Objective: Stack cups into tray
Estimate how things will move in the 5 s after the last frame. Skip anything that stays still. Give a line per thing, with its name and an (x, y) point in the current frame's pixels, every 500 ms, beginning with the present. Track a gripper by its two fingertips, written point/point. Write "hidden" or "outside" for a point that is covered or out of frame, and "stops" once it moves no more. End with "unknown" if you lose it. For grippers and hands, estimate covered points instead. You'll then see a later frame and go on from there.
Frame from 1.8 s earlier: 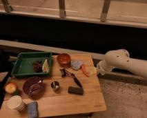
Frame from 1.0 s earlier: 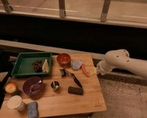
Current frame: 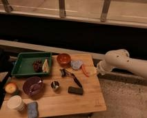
small metal cup: (55, 86) (55, 86) (55, 86) (55, 86) (55, 86) (55, 86) (55, 86) (55, 86) (54, 87) (54, 86) (46, 83)
robot's right gripper: (92, 74)/(103, 73) (91, 74)/(103, 72) (78, 73)/(89, 68) (63, 79)/(73, 71) (61, 80)/(70, 72) (56, 82)/(65, 74) (55, 84)/(64, 77) (55, 86)/(62, 79) (58, 83)/(59, 82) (57, 82)/(58, 82) (52, 79)/(53, 78)

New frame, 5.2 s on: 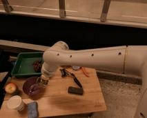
small metal cup: (43, 82) (34, 83) (31, 84) (21, 91) (14, 95) (13, 98) (14, 99) (14, 102) (16, 103) (20, 101) (21, 103)
white paper cup: (16, 104) (16, 104) (16, 104) (16, 104) (16, 104) (16, 104) (16, 104) (16, 104) (16, 103) (20, 101) (21, 102)
robot's right gripper: (47, 78)/(47, 77) (37, 78)/(38, 77) (34, 80)/(34, 79) (23, 85)/(23, 84) (16, 91)/(16, 89) (13, 94)/(13, 93) (15, 95)/(15, 94) (15, 101)/(15, 91) (14, 105)/(15, 90) (15, 104)/(16, 89) (17, 100)/(18, 84)

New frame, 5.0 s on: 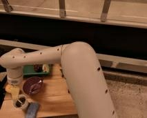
small metal cup: (21, 103) (21, 103) (21, 103) (22, 102) (22, 100) (21, 96) (24, 85) (29, 74) (33, 66) (32, 64) (29, 61)
white paper cup: (21, 102) (21, 103) (21, 103) (22, 102) (22, 100) (21, 96) (23, 85) (29, 74) (33, 66) (31, 64) (28, 60)
robot's right gripper: (17, 100)/(18, 84) (21, 97)/(23, 81) (23, 99)/(25, 83) (23, 99)/(24, 90) (24, 95)/(24, 94) (23, 91)/(23, 90) (24, 80)/(25, 79) (35, 64)/(35, 63) (36, 60)/(36, 59) (37, 60)/(37, 59) (28, 54)/(28, 53)

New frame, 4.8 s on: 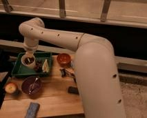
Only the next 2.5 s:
small metal cup: (29, 61) (28, 60) (26, 58) (25, 56) (25, 59) (25, 60)
white paper cup: (29, 61) (27, 59) (26, 58) (25, 56) (25, 59) (25, 60)
robot's right gripper: (32, 57)/(33, 56) (25, 51)/(25, 51) (26, 49)/(27, 48) (28, 51)/(28, 51) (28, 55)/(28, 55) (27, 56)/(27, 55)

